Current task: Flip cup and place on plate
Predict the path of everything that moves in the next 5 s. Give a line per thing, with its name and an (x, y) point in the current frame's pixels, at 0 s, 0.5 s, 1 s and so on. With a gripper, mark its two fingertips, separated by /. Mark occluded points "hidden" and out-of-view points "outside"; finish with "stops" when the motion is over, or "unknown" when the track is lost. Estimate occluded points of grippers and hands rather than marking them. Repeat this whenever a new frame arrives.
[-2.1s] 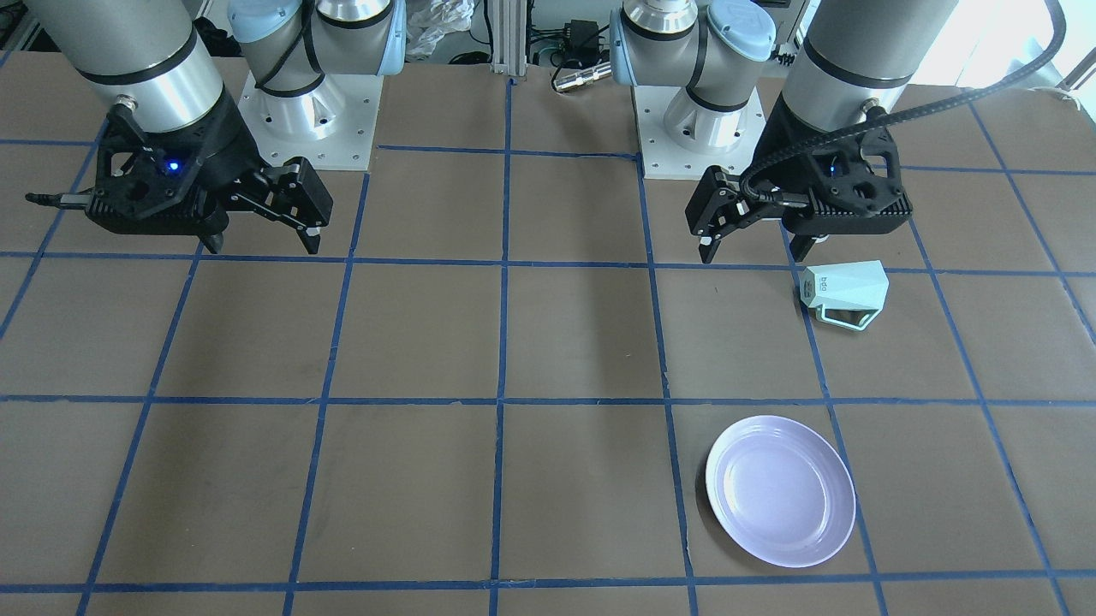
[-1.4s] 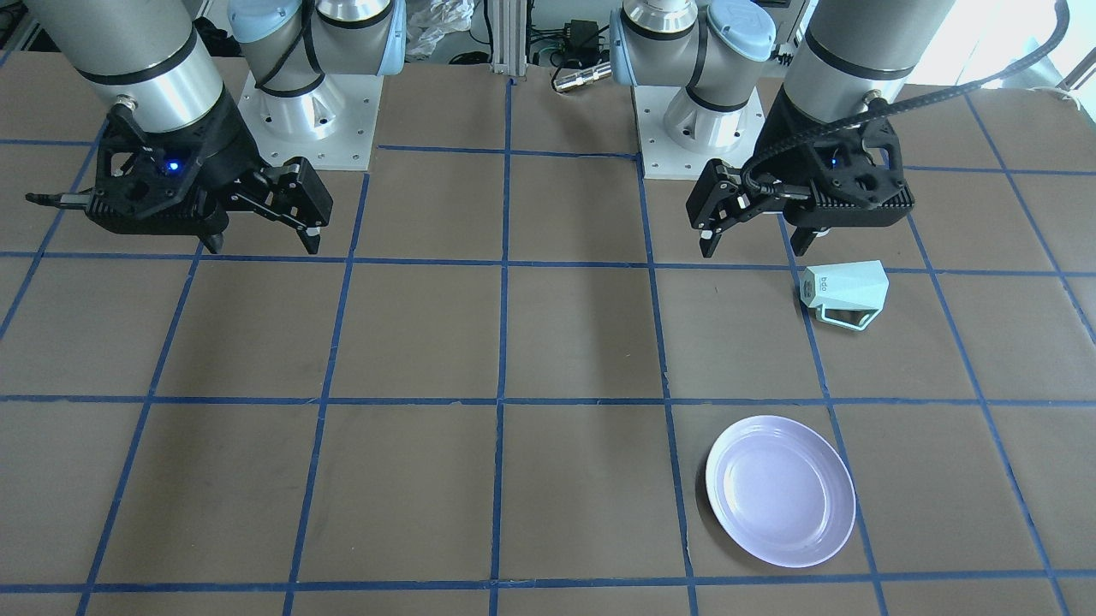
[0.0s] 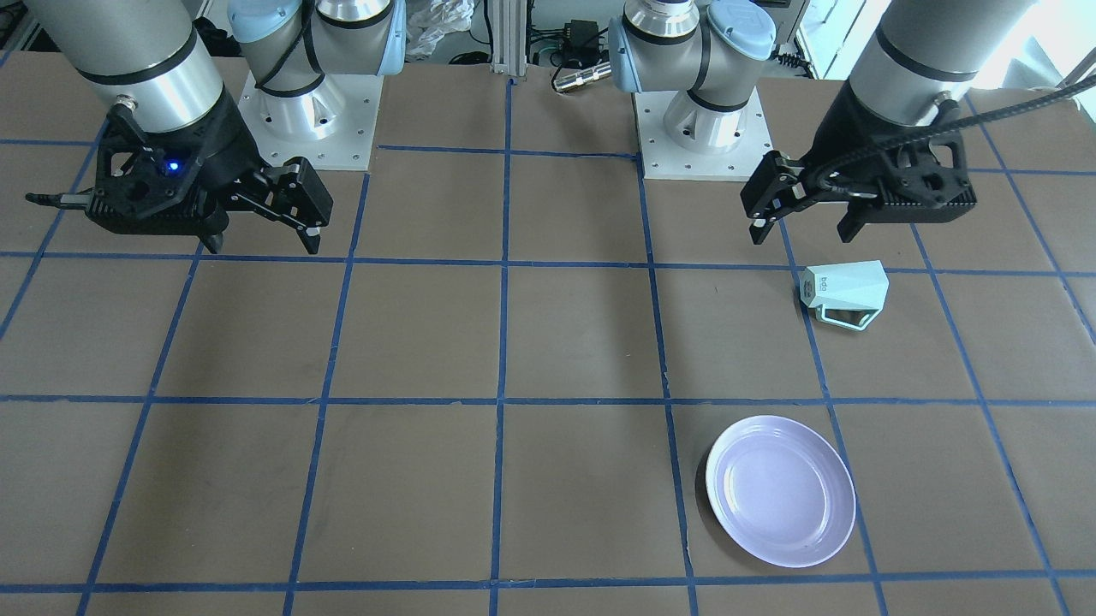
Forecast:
mint green faceted cup: (844, 291) (844, 291) (844, 291) (844, 291) (844, 291) (844, 291) (844, 291) (843, 289) (842, 287) (855, 283) (887, 278)
robot's left gripper: (835, 237)/(754, 239) (901, 220)/(825, 218) (952, 221)/(889, 212) (959, 227)/(910, 213) (948, 249)/(913, 231) (923, 274)/(898, 253) (897, 285)/(884, 263) (862, 286)/(861, 261) (841, 273)/(843, 261) (852, 259)/(852, 258) (891, 251)/(891, 250)

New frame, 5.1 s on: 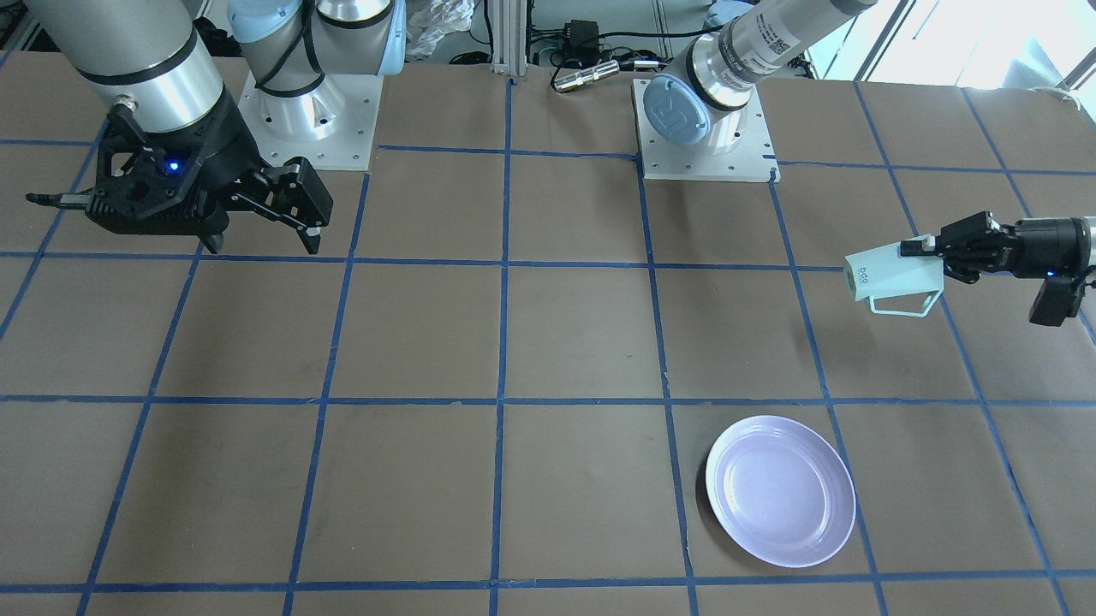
mint green faceted cup: (894, 277) (889, 300) (876, 336) (848, 396) (821, 457) (809, 468) (799, 471) stops
robot's left gripper: (897, 252)/(897, 250) (901, 260)/(900, 259) (859, 299)/(857, 298) (821, 372)/(818, 371) (799, 419)/(797, 417) (779, 445)/(777, 443) (768, 450)/(765, 448) (796, 453)/(753, 429) (826, 389)/(751, 354) (800, 303)/(717, 281) (771, 231)/(690, 219)

